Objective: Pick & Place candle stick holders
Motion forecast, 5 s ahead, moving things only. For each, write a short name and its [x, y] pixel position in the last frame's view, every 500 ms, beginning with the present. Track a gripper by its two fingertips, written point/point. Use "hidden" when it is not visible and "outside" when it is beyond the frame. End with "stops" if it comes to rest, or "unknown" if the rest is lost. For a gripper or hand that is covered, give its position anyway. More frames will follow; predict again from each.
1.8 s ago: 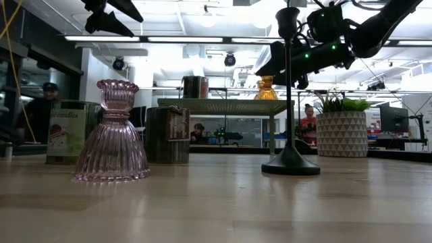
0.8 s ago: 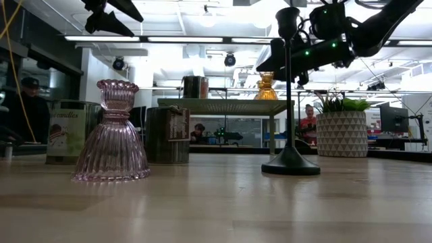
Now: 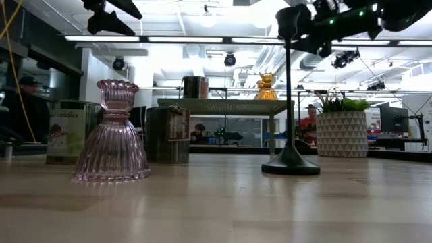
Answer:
pink ribbed glass candlestick holder: [113, 132] [113, 132] [113, 132] [113, 132] [113, 132] [113, 132] [113, 132] [113, 132] [113, 132] [115, 127] [126, 106]
robot's left gripper: [136, 35]/[142, 19] [143, 39]/[142, 20] [148, 46]/[144, 26] [150, 49]/[142, 28] [135, 61]/[118, 36] [143, 65]/[117, 36] [139, 89]/[104, 57] [133, 112]/[100, 89] [127, 110]/[109, 96] [126, 108]/[111, 98] [126, 106]/[112, 96]
robot's right gripper: [277, 37]/[286, 45] [288, 25]/[298, 33] [289, 13]/[298, 24] [290, 20]/[298, 30] [297, 12]/[304, 23] [297, 16]/[303, 27] stops

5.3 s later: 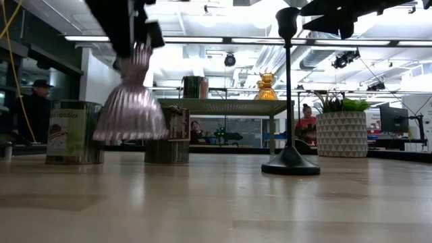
pink ribbed glass candlestick holder: [132, 93] [194, 41] [211, 34] [212, 38] [213, 38] [215, 37] [214, 35] [212, 36] [213, 39] [220, 39] [248, 39]
robot's left gripper: [140, 75]/[128, 60] [190, 28]/[192, 11] [204, 24]/[208, 12] [205, 28]/[210, 17] [207, 28]/[213, 17] [207, 27]/[213, 16] [206, 27]/[212, 16] [206, 27]/[212, 16] [204, 30]/[212, 17] [194, 19]/[200, 5] [177, 18]/[182, 10]
robot's right gripper: [297, 14]/[301, 26] [296, 11]/[297, 26] [267, 4]/[265, 23] [222, 6]/[223, 24] [208, 27]/[212, 42] [193, 32]/[198, 43] [196, 24]/[200, 34] [197, 23]/[200, 31] [198, 26]/[200, 33] [199, 30]/[201, 37] [232, 32]/[235, 37]

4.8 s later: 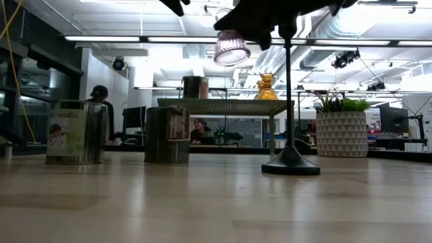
pink ribbed glass candlestick holder: [231, 37] [274, 42] [281, 41] [271, 47] [267, 65] [271, 73] [276, 80] [277, 83] [277, 83] stops
robot's left gripper: [181, 16]/[187, 6] [168, 32]/[173, 25] [155, 37]/[159, 29] [152, 40]/[156, 32] stops
robot's right gripper: [215, 27]/[217, 33] [256, 39]/[259, 43] [263, 39]/[266, 44] [254, 44]/[258, 48] [252, 65]/[258, 67] [262, 68]/[269, 70] [268, 71]/[275, 72] [270, 75]/[278, 77] [269, 80]/[276, 82] [266, 81]/[273, 83] [265, 84]/[272, 86]

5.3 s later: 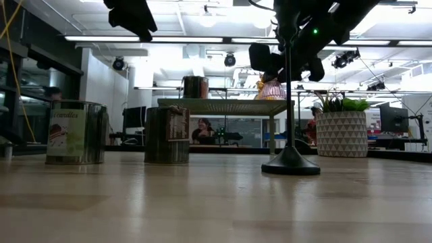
robot's right gripper: [264, 85]/[272, 86] [263, 86]/[270, 87] [262, 86]/[272, 87] [259, 88]/[274, 90] [258, 89]/[273, 90] [261, 84]/[277, 85] [261, 83]/[277, 85] [260, 84]/[276, 85] [262, 77]/[277, 79] [263, 70]/[278, 73] [265, 56]/[280, 61]

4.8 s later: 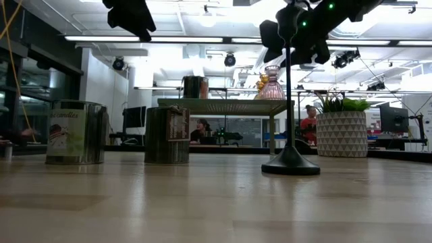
candle tin with green label: [76, 132] [76, 132] [76, 132] [76, 132] [76, 132] [76, 132] [75, 132] [74, 132] [73, 132] [74, 131] [95, 83]
robot's left gripper: [151, 40]/[155, 31] [151, 40]/[155, 31] [144, 44]/[148, 36] [122, 55]/[123, 44] [97, 81]/[100, 70] [80, 99]/[86, 96] [87, 102]/[95, 99] [66, 131]/[76, 131] [69, 134]/[78, 135] [67, 134]/[76, 134] [89, 95]/[101, 86]
robot's right gripper: [264, 62]/[279, 66] [269, 41]/[282, 48] [270, 23]/[281, 33] [270, 21]/[281, 32] [279, 9]/[288, 22] [297, 7]/[304, 20] stops

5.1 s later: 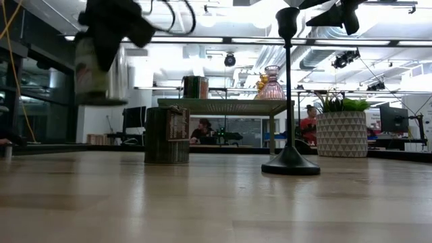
candle tin with green label: [101, 72] [131, 68] [162, 64] [176, 67] [178, 75] [185, 79] stops
robot's left gripper: [92, 83]/[105, 73] [121, 53]/[139, 41] [157, 58]/[172, 47] [167, 77]/[183, 72] [164, 79]/[185, 74] [172, 84]/[194, 78] [175, 85]/[197, 79] [174, 85]/[198, 79] [174, 85]/[198, 80] [175, 65]/[198, 58] [174, 42]/[195, 31]

